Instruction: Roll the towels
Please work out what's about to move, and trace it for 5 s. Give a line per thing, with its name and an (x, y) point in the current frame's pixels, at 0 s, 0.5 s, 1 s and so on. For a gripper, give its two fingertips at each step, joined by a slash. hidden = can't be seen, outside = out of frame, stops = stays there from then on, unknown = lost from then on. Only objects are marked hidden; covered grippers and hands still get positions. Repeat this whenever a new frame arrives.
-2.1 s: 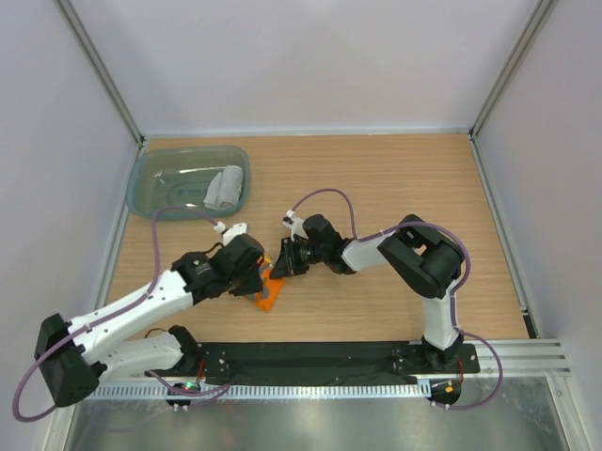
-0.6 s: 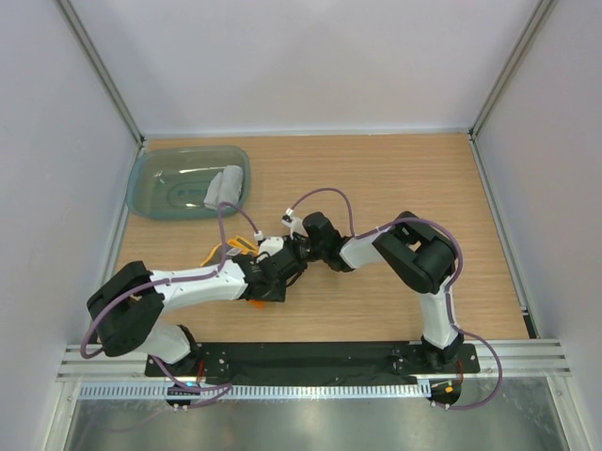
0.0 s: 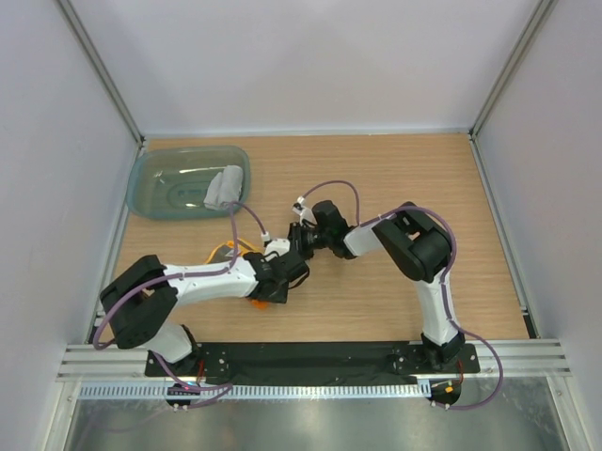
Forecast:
orange and grey towel: (244, 273) (246, 274) (285, 290) (302, 296) stops
robot's left gripper: (264, 296)/(278, 298) (267, 300)/(267, 300) (303, 311)/(303, 311) (333, 311)/(333, 311) (329, 305)/(330, 304) (326, 307)/(326, 307) (320, 304)/(327, 301) (313, 310)/(322, 311) (313, 312)/(327, 314) (317, 318)/(325, 319) (313, 319)/(315, 320)
robot's right gripper: (276, 261)/(277, 261) (277, 258)/(278, 258) (315, 253)/(318, 253) (340, 270)/(348, 272) (330, 296)/(341, 298) (321, 296)/(326, 296) (327, 294)/(330, 294) (331, 294)/(334, 294) (327, 297)/(329, 297) (325, 300)/(327, 300) (320, 299)/(329, 302)

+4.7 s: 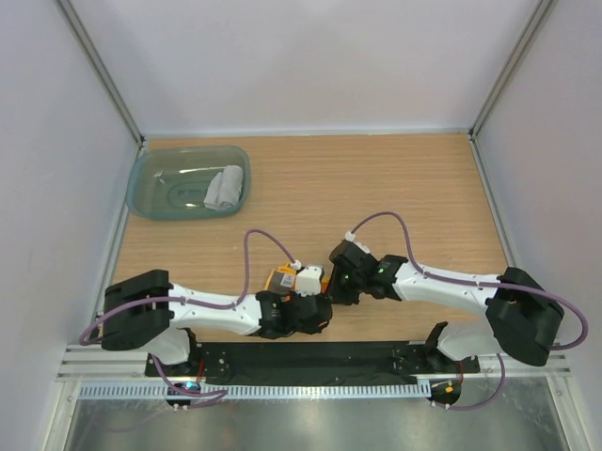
orange and grey towel: (297, 291) (300, 295) (304, 291) (304, 291) (305, 290) (308, 290) (313, 288) (309, 287) (296, 287) (290, 289) (282, 293)
robot's left gripper: (317, 318)/(319, 319) (314, 318)/(315, 318) (314, 311)/(316, 310) (315, 313)/(315, 312) (316, 312)/(317, 311) (318, 313)/(320, 308) (320, 314)/(323, 310) (311, 307)/(320, 308) (306, 307)/(321, 311) (301, 303)/(324, 313) (307, 307)/(309, 308)
robot's right gripper: (323, 301)/(325, 301) (315, 285)/(335, 289) (320, 295)/(340, 299) (317, 299)/(331, 302) (316, 298)/(325, 299) (325, 295)/(327, 295) (332, 293)/(335, 294) (327, 292)/(330, 292) (318, 294)/(321, 294) (312, 298)/(315, 299) (307, 300)/(309, 301)

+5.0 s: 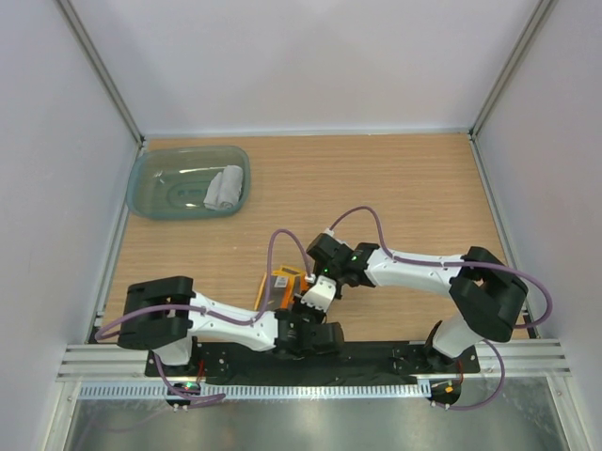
orange and grey towel: (282, 293) (287, 294) (286, 290) (276, 288) (273, 289) (274, 289) (279, 285) (280, 284) (280, 284) (283, 282) (287, 280)
robot's left gripper: (306, 306)/(310, 308) (304, 305)/(305, 306) (292, 305)/(293, 304) (281, 297)/(282, 297) (280, 302)/(280, 302) (281, 301)/(281, 301) (274, 301)/(286, 298) (289, 300)/(305, 305) (292, 298)/(308, 306) (286, 298)/(299, 304) (289, 297)/(292, 298)
robot's right gripper: (307, 301)/(309, 301) (310, 290)/(325, 295) (316, 254)/(334, 260) (300, 289)/(315, 291) (281, 290)/(294, 292) (283, 290)/(288, 291) (290, 285)/(293, 286) (298, 285)/(301, 286) stops

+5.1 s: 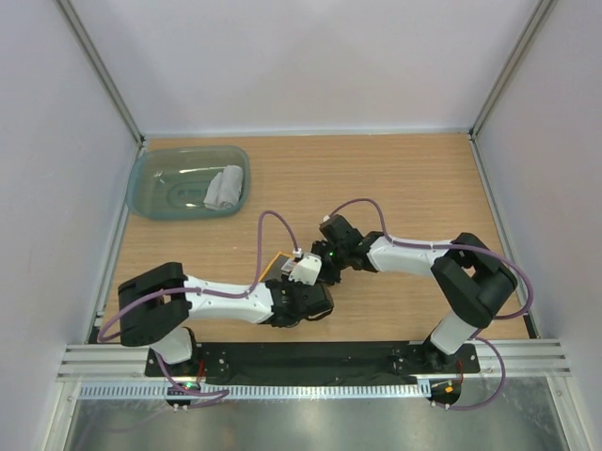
orange and grey towel: (288, 279) (293, 278) (300, 278) (305, 277) (305, 278) (301, 278) (297, 278) (294, 279) (292, 281) stops
robot's left gripper: (290, 296)/(293, 297) (289, 298)/(292, 299) (300, 295)/(303, 294) (308, 296)/(309, 295) (309, 296)/(311, 294) (306, 295)/(308, 294) (293, 295)/(303, 297) (291, 287)/(303, 293) (296, 285)/(307, 292) (289, 296)/(305, 305) (289, 298)/(305, 308)
robot's right gripper: (302, 283)/(307, 285) (321, 256)/(343, 263) (323, 271)/(343, 277) (316, 276)/(333, 282) (312, 279)/(327, 284) (308, 280)/(314, 282) (302, 283)/(307, 284) (296, 284)/(301, 285) (297, 285)/(302, 287) stops

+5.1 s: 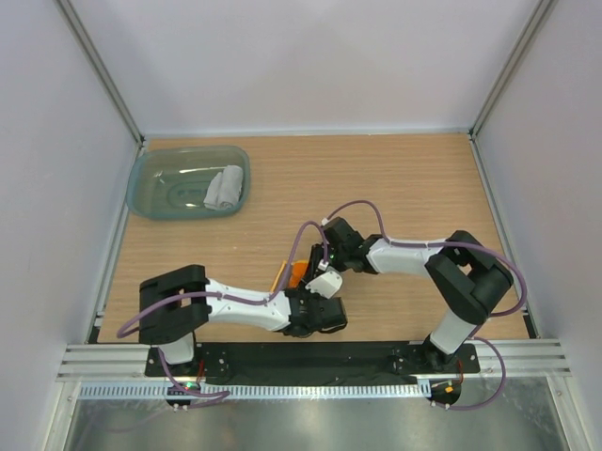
orange and grey towel: (293, 284) (299, 277) (302, 274) (304, 280) (302, 280) (303, 280) (301, 280) (299, 274) (299, 262) (296, 252) (288, 246)
robot's left gripper: (293, 299)/(300, 304) (298, 294)/(300, 295) (301, 289)/(302, 290) (299, 296)/(300, 295) (299, 296)/(299, 296) (299, 297)/(299, 296) (299, 297)/(300, 296) (286, 298)/(294, 294) (280, 276)/(291, 272) (289, 269)/(297, 266) (283, 258)/(293, 259)
robot's right gripper: (302, 287)/(307, 289) (314, 278)/(336, 284) (337, 250)/(360, 257) (329, 263)/(348, 271) (308, 281)/(326, 285) (299, 272)/(317, 277) (296, 277)/(304, 279) (295, 277)/(301, 278) (293, 255)/(298, 256) (286, 247)/(289, 249) (280, 239)/(282, 243)

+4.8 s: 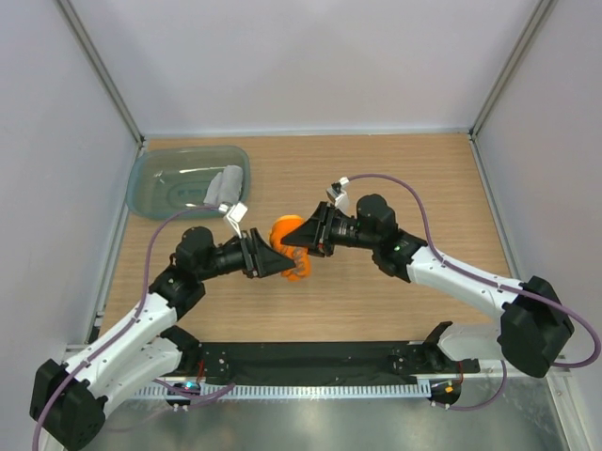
orange and grey towel: (291, 248) (283, 241) (283, 239) (281, 240) (238, 213) (182, 187) (172, 190) (199, 193) (210, 190) (212, 188) (215, 187)
rolled grey towel: (224, 187) (224, 187) (224, 187) (224, 187) (224, 187) (224, 187) (224, 187) (227, 187) (230, 185) (231, 182) (233, 179)
robot's left gripper: (286, 262)/(295, 262) (272, 252)/(287, 254) (284, 251)/(286, 251) (277, 257)/(278, 257) (236, 206)/(238, 206) (173, 177)/(175, 176) (159, 184)/(161, 184) (202, 194)/(203, 194) (212, 202)/(214, 202) (215, 199)/(216, 199) (215, 203)/(221, 197)
robot's right gripper: (281, 242)/(284, 246) (275, 235)/(276, 240) (275, 233)/(275, 239) (292, 236)/(312, 244) (326, 248)/(353, 253) (328, 253)/(356, 256) (329, 256)/(356, 258) (332, 261)/(360, 263) stops

